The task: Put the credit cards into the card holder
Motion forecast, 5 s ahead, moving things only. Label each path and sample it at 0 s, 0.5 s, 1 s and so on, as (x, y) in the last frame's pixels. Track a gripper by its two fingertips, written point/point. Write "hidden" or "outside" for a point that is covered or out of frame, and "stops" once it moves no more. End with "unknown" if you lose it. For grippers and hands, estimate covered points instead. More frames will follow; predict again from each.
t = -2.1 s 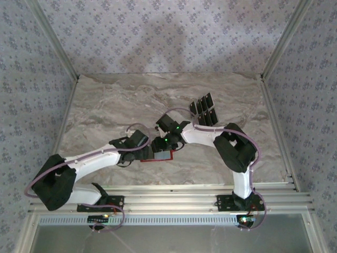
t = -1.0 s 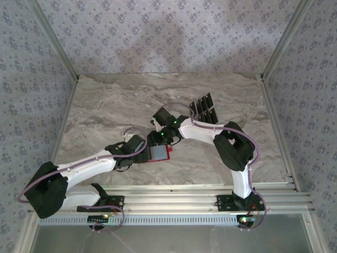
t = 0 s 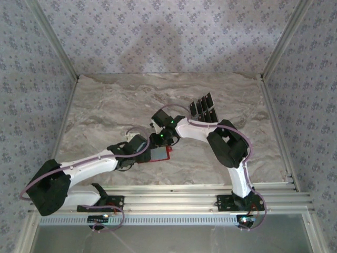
robot's left gripper: (130, 153)/(146, 153) (135, 151)/(151, 151) (139, 152)/(154, 154) (137, 153)/(153, 154) (137, 153)/(153, 155) (137, 153)/(153, 155) (135, 154)/(150, 155) (134, 154)/(150, 155) (134, 154)/(149, 155) (133, 153)/(149, 154) (126, 149)/(143, 147)

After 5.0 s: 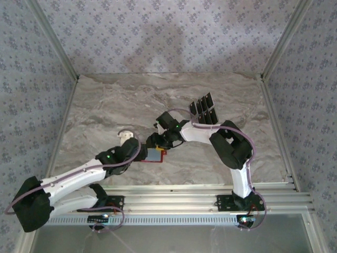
robot's left gripper: (126, 149)/(143, 147) (122, 150)/(139, 148) (129, 153)/(145, 153) (131, 152)/(147, 153) (128, 153)/(144, 153) (128, 153)/(144, 153) (128, 154)/(144, 153) (128, 153)/(144, 152) (121, 150)/(137, 147) (118, 149)/(134, 145) (115, 150)/(131, 146)
robot's right gripper: (148, 147)/(156, 148) (143, 146)/(151, 147) (151, 145)/(160, 146) (155, 148)/(164, 149) (151, 147)/(160, 149) (146, 146)/(155, 147) (149, 148)/(158, 150) (149, 147)/(158, 150) (147, 145)/(155, 148) (140, 143)/(148, 145) (135, 145)/(143, 147)

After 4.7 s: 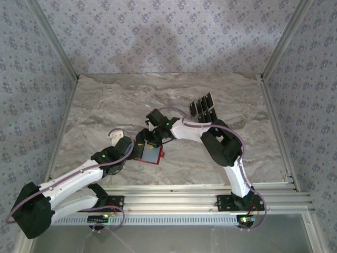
red card holder: (146, 152) (148, 152) (149, 152) (152, 152) (155, 152) stops
robot's left gripper: (117, 150)/(133, 146) (114, 150)/(131, 146) (115, 148)/(131, 144) (116, 148)/(133, 144) (118, 146)/(134, 141) (118, 147)/(136, 144) (118, 142)/(137, 139) stops
robot's right gripper: (137, 144)/(146, 146) (134, 146)/(143, 148) (137, 149)/(146, 150) (146, 150)/(155, 148) (142, 139)/(151, 140) (178, 109)/(187, 109) (189, 106)/(197, 104) (190, 107)/(197, 106) stops

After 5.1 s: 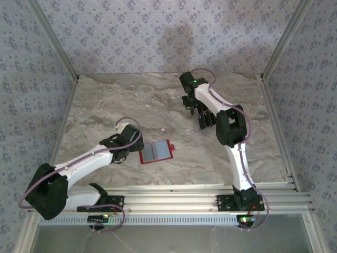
red card holder: (156, 152) (156, 152) (156, 152) (156, 152) (156, 152) (154, 152) (152, 152) (150, 153) stops
black credit card: (192, 109) (191, 106) (189, 102) (174, 123) (166, 136) (159, 147) (156, 149) (153, 150) (151, 150) stops
robot's left gripper: (119, 143)/(138, 140) (119, 143)/(138, 140) (121, 143)/(140, 142) (124, 145)/(143, 144) (126, 152)/(144, 153) (124, 154)/(143, 153) (121, 156)/(140, 154) stops
robot's right gripper: (192, 106)/(194, 106) (193, 105)/(193, 105) (189, 97)/(190, 97) (177, 120)/(177, 120) (165, 140)/(166, 140) (162, 144)/(162, 144) (160, 145)/(160, 145) (157, 147)/(157, 147) (154, 147)/(154, 147) stops

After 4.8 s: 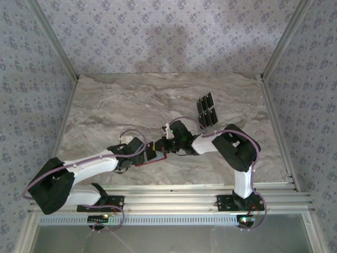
red card holder: (150, 153) (148, 153) (147, 154) (150, 153) (155, 152) (158, 151) stops
robot's left gripper: (119, 157)/(138, 155) (119, 157)/(138, 155) (116, 155)/(135, 152) (114, 154)/(133, 150) (115, 154)/(133, 150) (118, 155)/(136, 151) stops
robot's right gripper: (154, 149)/(154, 149) (153, 150)/(153, 150) (150, 151)/(150, 151) (144, 149)/(151, 150) (152, 145)/(160, 148) (154, 137)/(161, 136) (164, 144)/(165, 144) (161, 148)/(162, 148) (157, 150)/(158, 150) (154, 151)/(155, 150) (163, 148)/(165, 147)

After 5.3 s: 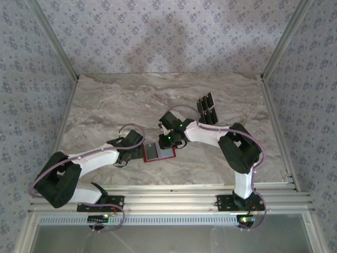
robot's left gripper: (119, 153)/(138, 151) (119, 154)/(137, 151) (120, 153)/(138, 151) (120, 153)/(138, 151) (119, 152)/(138, 150) (116, 141)/(134, 138) (115, 146)/(133, 143) stops
robot's right gripper: (162, 146)/(164, 146) (157, 147)/(159, 146) (156, 149)/(158, 149) (154, 150)/(156, 149) (156, 144)/(162, 143) (163, 152)/(171, 151) (163, 155)/(171, 154) stops

